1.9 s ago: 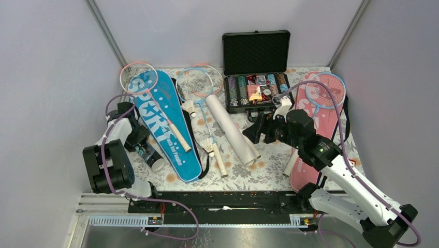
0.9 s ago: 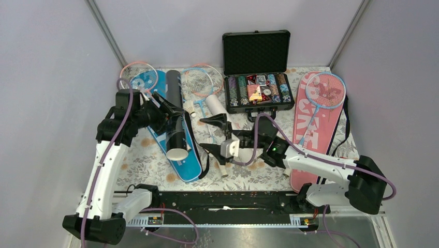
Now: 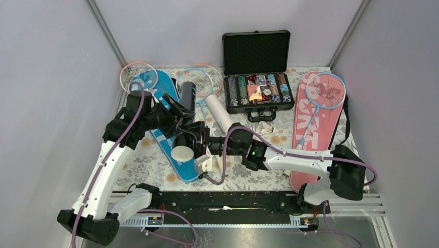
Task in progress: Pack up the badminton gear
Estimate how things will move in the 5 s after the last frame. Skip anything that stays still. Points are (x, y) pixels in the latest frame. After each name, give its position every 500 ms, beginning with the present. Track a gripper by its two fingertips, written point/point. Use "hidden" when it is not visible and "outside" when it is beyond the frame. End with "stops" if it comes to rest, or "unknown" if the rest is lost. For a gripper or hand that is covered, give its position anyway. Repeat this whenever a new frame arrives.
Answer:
black shuttlecock tube: (185, 121) (201, 109) (216, 88) (209, 112) (202, 125) (194, 130) (185, 133) (181, 137) (181, 138) (181, 139) (178, 135)
round translucent tube lid: (182, 153) (192, 125) (224, 72) (225, 81) (220, 91) (220, 98) (219, 105) (221, 116) (221, 116) (241, 123) (251, 125)
robot's left gripper: (184, 127)/(194, 113) (161, 103)/(175, 92) (173, 97)/(188, 117) (198, 110)/(202, 136) (207, 119)/(208, 143) (208, 131)/(208, 148) (189, 128)/(194, 144) (182, 132)/(187, 149) (183, 131)/(188, 148) (182, 131)/(188, 147) (173, 127)/(182, 141)
robot's right gripper: (180, 142)/(178, 128) (191, 120)/(195, 103) (207, 88)/(219, 69) (205, 106)/(213, 89) (202, 115)/(207, 101) (209, 124)/(216, 109) (236, 117)/(243, 109) (212, 120)/(217, 117) (216, 119)/(216, 119) (239, 121)/(239, 121) (258, 140)/(258, 140)

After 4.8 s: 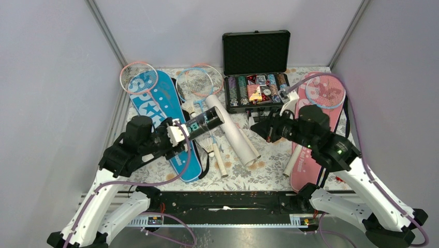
round translucent tube lid: (251, 125) hidden hidden hidden (269, 152) stops
white shuttlecock: hidden (265, 128) (265, 128) (265, 128) (265, 128) (262, 125) (254, 115) (241, 114) (226, 120) (218, 123) (212, 121)
robot's right gripper: (251, 126)/(251, 126) (267, 149)/(267, 149) (263, 136)/(272, 137) (258, 122)/(269, 121) (263, 122)/(268, 122) (269, 113)/(269, 113) (263, 103)/(263, 103) (250, 108)/(250, 108) (228, 118)/(228, 118) (219, 119)/(219, 119) (219, 118)/(221, 118)

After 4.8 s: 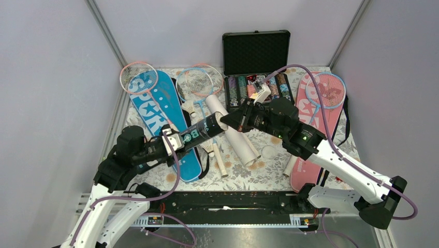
black shuttlecock tube: (180, 141) (172, 139) (164, 137) (159, 137) (162, 141) (164, 145) (167, 146) (169, 143) stops
white shuttlecock: (218, 123) (205, 118) (191, 113) (184, 112) (189, 118) (194, 124) (197, 124) (199, 119) hidden hidden hidden
white shuttlecock: (208, 147) (208, 147) (208, 147) (208, 147) (209, 148) (209, 149) (212, 137) (221, 107) (219, 104) (207, 114) (202, 118)
robot's left gripper: (183, 134)/(189, 151) (177, 132)/(185, 148) (152, 125)/(166, 136) (159, 132)/(172, 145) (162, 136)/(174, 150) (163, 138)/(174, 152) (165, 137)/(175, 152) (168, 136)/(178, 149) (170, 135)/(180, 148) stops
robot's right gripper: (221, 119)/(221, 119) (221, 117)/(229, 116) (214, 127)/(223, 124) (202, 130)/(208, 126) (199, 142)/(205, 135) (204, 142)/(205, 140) (208, 130)/(208, 130) (228, 96)/(228, 96) (223, 96)/(223, 96) (206, 112)/(206, 112) (199, 117)/(199, 117)

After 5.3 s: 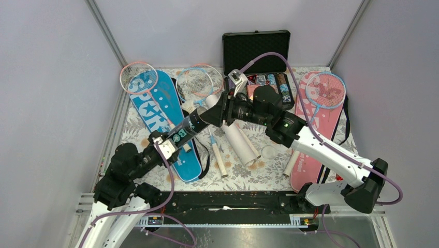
black shuttlecock tube: (171, 142) (162, 132) (151, 125) (151, 125) (151, 126) (152, 127) (152, 127) (155, 129) (154, 128) (148, 127) (147, 128)
white shuttlecock: (201, 117) (182, 104) (165, 94) (165, 95) (165, 96) (166, 97) (166, 97) (169, 95) (168, 94) (162, 92) (160, 94)
white shuttlecock: (189, 108) (189, 108) (189, 108) (189, 108) (189, 109) (191, 116) (208, 124) (231, 148) (224, 148) stops
robot's left gripper: (171, 133)/(181, 147) (151, 128)/(165, 138) (140, 125)/(157, 132) (142, 126)/(159, 133) (143, 127)/(159, 134) (143, 128)/(160, 135) (144, 127)/(160, 135) (150, 127)/(166, 135) (150, 125)/(166, 133) (146, 124)/(163, 132) (142, 124)/(160, 132)
robot's right gripper: (199, 116)/(205, 113) (199, 95)/(209, 93) (190, 95)/(199, 98) (186, 98)/(197, 102) (186, 102)/(196, 107) (188, 109)/(194, 111) (205, 109)/(208, 109) (227, 137)/(236, 142) (229, 130)/(238, 130) (217, 137)/(228, 134) (209, 143)/(214, 133)

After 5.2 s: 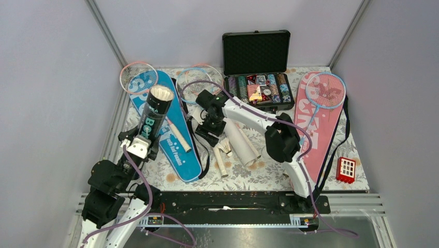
black shuttlecock tube: (147, 129) (149, 131) (156, 134) (172, 139) (178, 143) (180, 144) (181, 144) (180, 146) (179, 148) stops
white shuttlecock: (161, 95) (165, 97) (177, 101) (201, 110) hidden hidden hidden hidden hidden hidden hidden
white shuttlecock: (225, 147) (226, 145) (230, 125) (238, 105) (229, 108) (219, 118) (216, 122) (216, 124) (216, 127) stops
robot's left gripper: (143, 124)/(160, 133) (144, 126)/(161, 135) (155, 128)/(170, 140) (172, 133)/(182, 147) (182, 136)/(190, 151) (185, 138)/(191, 154) (186, 137)/(192, 153) (185, 139)/(191, 155) stops
robot's right gripper: (213, 146)/(217, 136) (223, 146)/(223, 146) (226, 111)/(226, 111) (243, 100)/(243, 100) (237, 100)/(237, 100) (215, 117)/(215, 117) (208, 120)/(208, 120) (220, 125)/(226, 122) (253, 133)/(263, 134) (269, 149)/(277, 152) (271, 152)/(277, 157)

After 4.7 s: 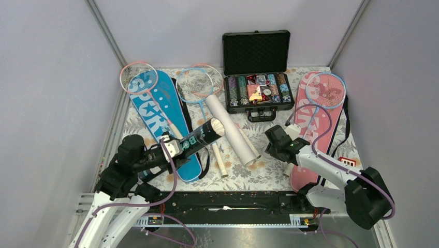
round translucent tube lid: (269, 152) (269, 152) (268, 150) (260, 128) (251, 119) (238, 124) (232, 128) (231, 131) (230, 135) (229, 133) (227, 126)
robot's right gripper: (270, 150)/(277, 154) (273, 153)/(277, 156) (275, 153)/(275, 153) (274, 133)/(274, 133) (259, 118)/(259, 118) (249, 121)/(249, 121) (238, 124)/(238, 124) (235, 128)/(235, 128) (234, 134)/(234, 134) (229, 131)/(232, 130) (224, 128)/(228, 127)

